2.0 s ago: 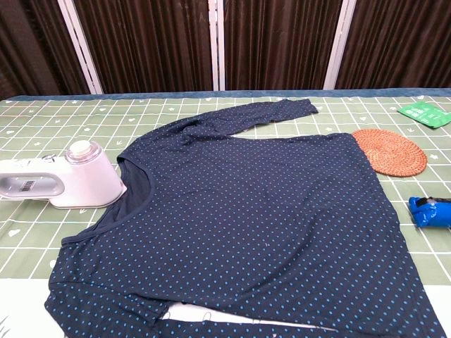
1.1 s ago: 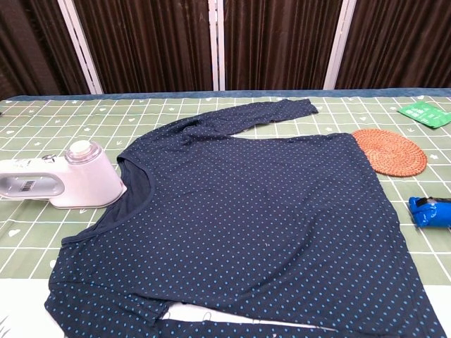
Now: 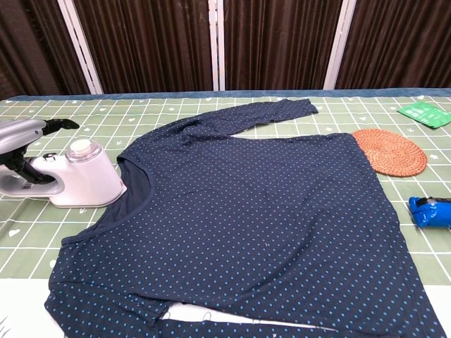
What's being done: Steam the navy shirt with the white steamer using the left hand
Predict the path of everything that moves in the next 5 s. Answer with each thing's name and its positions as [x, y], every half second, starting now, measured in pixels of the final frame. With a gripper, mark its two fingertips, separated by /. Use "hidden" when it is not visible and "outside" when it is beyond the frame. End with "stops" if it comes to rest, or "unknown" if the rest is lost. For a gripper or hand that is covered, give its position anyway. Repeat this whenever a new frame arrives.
white handheld steamer: [66, 176] [60, 167] [92, 148] [152, 155] [184, 179] [200, 188] [216, 203] [231, 225] [224, 226] [195, 214] [175, 211]
black two-finger gripper: [79, 127]/[55, 180] [66, 145]/[52, 167] [93, 124]/[79, 147] [152, 128]/[138, 151] [184, 155]/[170, 176] [199, 166]/[186, 187] [215, 177]/[201, 198] [230, 194]/[213, 216] [222, 195]/[204, 217] [195, 186]/[178, 207] [175, 184]/[158, 205]

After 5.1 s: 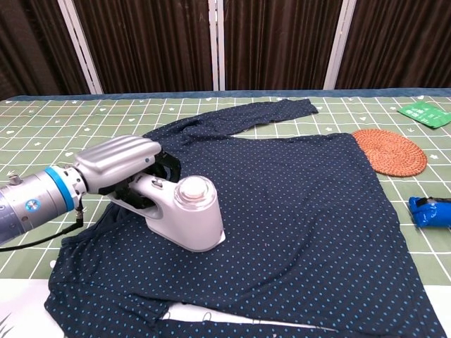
white handheld steamer: [173, 211] [203, 238] [201, 241] [166, 223] [151, 225] [177, 244] [178, 247] [139, 223] [133, 230] [147, 260] [153, 267]
black two-finger gripper: [173, 184]/[155, 205] [202, 208]/[182, 230] [200, 211]/[180, 232] [165, 193]/[145, 215] [149, 196]/[130, 219] [173, 212]/[152, 236] [175, 215]/[154, 239] [137, 195]/[117, 218] [131, 201]/[111, 225] [145, 225]/[121, 251] [150, 231]/[125, 257]

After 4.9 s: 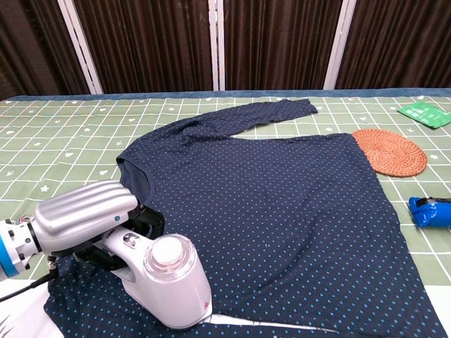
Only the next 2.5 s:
white handheld steamer: [156, 276] [140, 230] [80, 153] [66, 166] [67, 173] [67, 173]
black two-finger gripper: [154, 239]/[128, 266] [137, 199]/[112, 223] [77, 129]/[65, 152] [68, 139]/[53, 170] [83, 118]/[56, 186] outside

